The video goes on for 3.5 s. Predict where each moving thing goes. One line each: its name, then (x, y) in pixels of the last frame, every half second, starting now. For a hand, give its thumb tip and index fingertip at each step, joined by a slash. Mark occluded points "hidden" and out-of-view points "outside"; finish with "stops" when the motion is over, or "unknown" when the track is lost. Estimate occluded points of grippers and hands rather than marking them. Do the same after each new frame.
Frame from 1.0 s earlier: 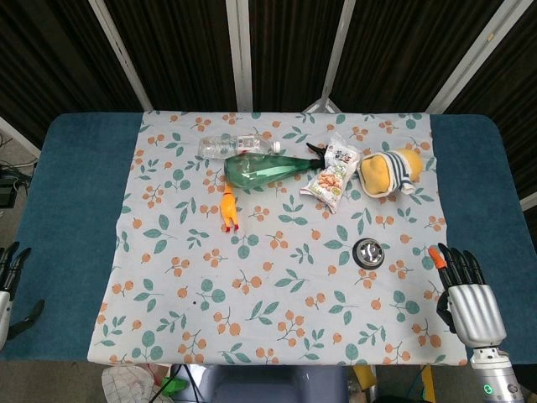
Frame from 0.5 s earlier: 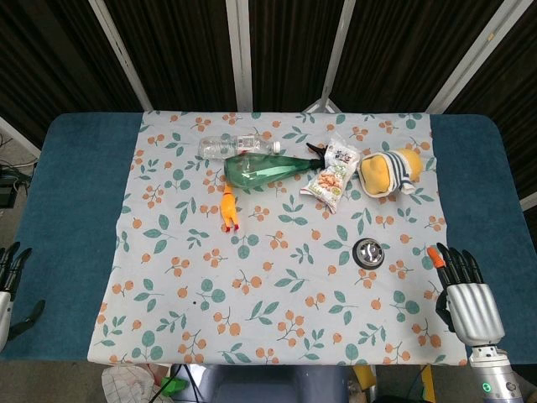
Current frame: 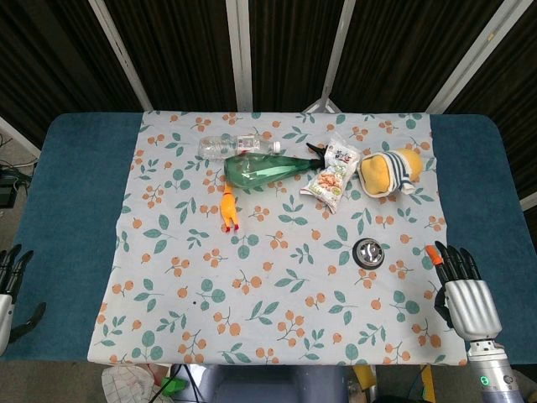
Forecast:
right robot hand: (443, 287)/(427, 247) (412, 275)/(394, 237) (377, 255)/(360, 219) (370, 252)/(356, 221) (368, 259)/(353, 230) (374, 255)/(357, 222) (403, 265)/(386, 225) (435, 290)/(418, 247)

